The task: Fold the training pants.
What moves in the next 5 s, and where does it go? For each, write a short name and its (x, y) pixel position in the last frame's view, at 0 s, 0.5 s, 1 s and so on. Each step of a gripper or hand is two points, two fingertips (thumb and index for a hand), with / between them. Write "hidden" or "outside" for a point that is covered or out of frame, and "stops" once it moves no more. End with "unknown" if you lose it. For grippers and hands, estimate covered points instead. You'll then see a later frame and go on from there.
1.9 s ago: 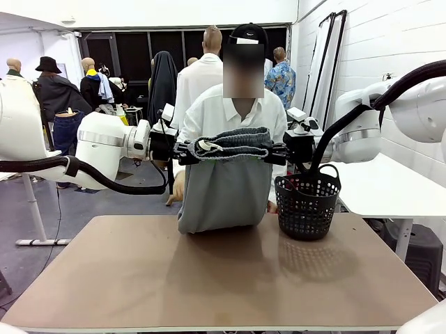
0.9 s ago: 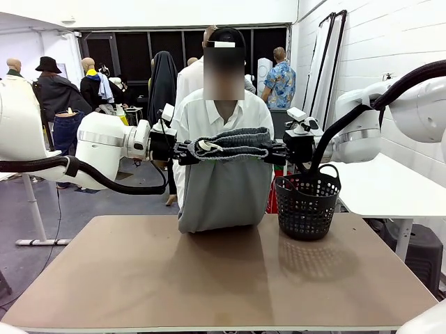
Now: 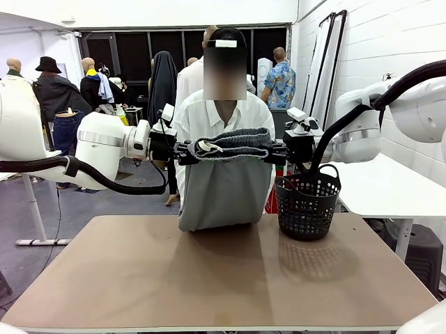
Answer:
hand on the left: outside outside outside outside outside outside outside (211, 138)/(210, 142) (215, 134)/(216, 139) (220, 130)/(223, 135) (215, 131)/(217, 136)

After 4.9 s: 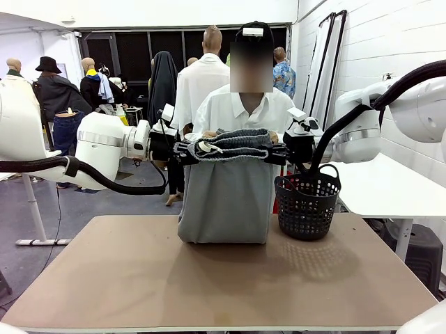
grey training pants: (226, 187) (226, 183) (226, 181) (225, 193) stops
hand on the left: (217, 134)/(218, 139) (207, 120)/(211, 125) (199, 111)/(204, 119) (202, 118)/(198, 129) (215, 121)/(208, 122) (225, 132)/(229, 142) (232, 137)/(242, 151) (233, 133)/(239, 145) (235, 128)/(237, 139) stops
hand on the right: (265, 135)/(266, 141) (258, 119)/(252, 125) (261, 111)/(255, 120) (252, 115)/(250, 124) (256, 124)/(259, 133) (256, 123)/(262, 132) (257, 121)/(264, 129) (257, 117)/(264, 125) (258, 114)/(265, 121) outside outside

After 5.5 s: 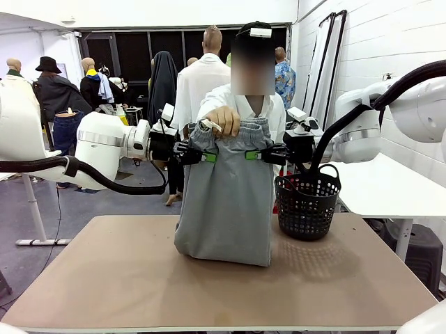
robot's left gripper: (216, 158)/(216, 158) (216, 158)/(216, 158) (216, 158)/(216, 158) (216, 158)/(216, 158) (215, 158)/(215, 156) (212, 160)/(213, 152) (205, 163)/(205, 151) (193, 161)/(193, 149) (186, 159)/(184, 148) (186, 161)/(185, 149) (188, 163)/(188, 152)
robot's right gripper: (245, 154)/(246, 155) (245, 154)/(246, 155) (245, 154)/(246, 155) (245, 154)/(246, 155) (245, 154)/(247, 155) (246, 151)/(252, 157) (250, 149)/(257, 157) (256, 150)/(262, 158) (264, 152)/(268, 160) (264, 153)/(267, 162) (260, 154)/(265, 162)

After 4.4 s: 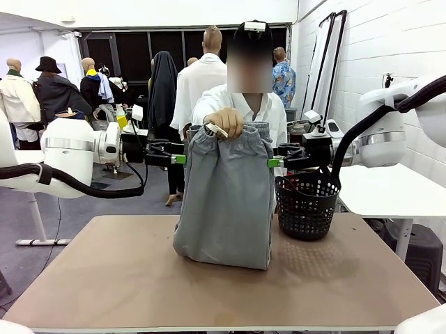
grey training pants: (226, 196) (226, 198) (227, 199) (228, 201) (229, 202) (229, 203) (230, 203) (231, 204) stops
hand on the left: (234, 129)/(237, 138) (235, 131)/(238, 139) (237, 133)/(239, 141) (238, 135)/(240, 143) (239, 136)/(241, 145) (240, 137)/(242, 147) (242, 138)/(243, 147) (242, 137)/(244, 147) stops
robot's left gripper: (186, 160)/(185, 148) (187, 163)/(187, 152) (188, 161)/(189, 150) (191, 164)/(191, 152) (201, 169)/(202, 158) (202, 168)/(203, 157) (189, 173)/(197, 163) (193, 173)/(201, 164) (204, 171)/(208, 159) (206, 172)/(210, 160) (208, 169)/(211, 157)
robot's right gripper: (265, 153)/(268, 163) (261, 154)/(265, 162) (258, 156)/(262, 164) (255, 159)/(259, 167) (249, 161)/(254, 168) (243, 165)/(249, 172) (247, 164)/(253, 171) (247, 165)/(254, 173) (251, 166)/(256, 176) (252, 165)/(249, 174) (250, 163)/(247, 171)

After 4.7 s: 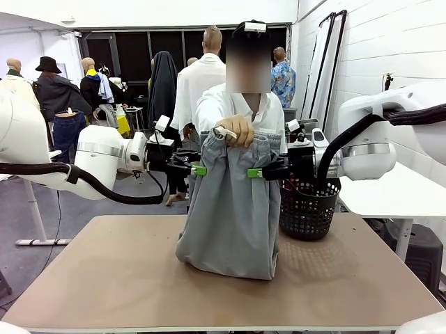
hand on the left: (245, 137)/(247, 147) (245, 136)/(247, 146) (246, 135)/(248, 145) (246, 135)/(249, 145) (247, 136)/(249, 145) (247, 135)/(249, 145) (247, 133)/(249, 143) (246, 131)/(249, 141) (246, 131)/(249, 140) (246, 129)/(250, 138) (245, 124)/(253, 128)
robot's left gripper: (207, 172)/(211, 160) (209, 169)/(213, 157) (211, 172)/(217, 161) (223, 171)/(225, 160) (234, 169)/(234, 158) (236, 167)/(234, 158) (236, 155)/(235, 151) (234, 160)/(234, 159) stops
robot's right gripper: (251, 164)/(248, 173) (250, 162)/(247, 170) (251, 159)/(248, 169) (251, 158)/(248, 169) (250, 158)/(248, 168) (251, 158)/(249, 167) (248, 157)/(248, 162) (249, 157)/(249, 158) stops

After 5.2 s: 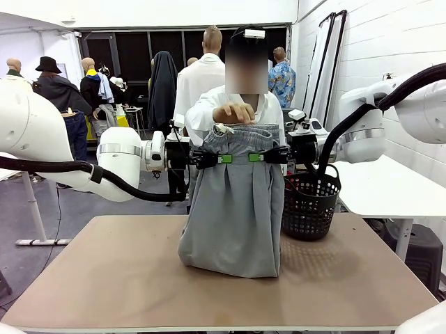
grey training pants: (235, 202) (235, 202) (235, 202) (235, 202) (235, 202) (235, 202) (235, 202) (235, 202) (233, 202) (228, 200) (228, 195)
black perforated basket: (307, 204) (307, 204) (307, 204) (307, 204) (307, 204) (307, 204) (307, 204) (306, 202) (306, 185) (325, 164) (342, 161)
hand on the left: (243, 120)/(254, 120) (238, 115)/(231, 123) outside outside outside outside outside outside (296, 174)/(298, 184) (327, 159)/(332, 168) (343, 154)/(351, 158)
robot's left gripper: (232, 159)/(231, 158) (232, 159)/(231, 158) (232, 159)/(231, 158) (232, 159)/(231, 158) (232, 159)/(231, 158) (232, 159)/(231, 158) (232, 159)/(231, 158) (232, 159)/(231, 158) (230, 158)/(230, 157) (221, 155)/(221, 154) (223, 147)/(223, 146)
robot's right gripper: (249, 156)/(249, 157) (249, 156)/(249, 157) (249, 156)/(249, 157) (249, 156)/(249, 157) (249, 156)/(249, 157) (249, 156)/(249, 157) (249, 156)/(249, 157) (249, 156)/(249, 157) (248, 157)/(248, 157) (240, 155)/(240, 155) (240, 145)/(241, 146)

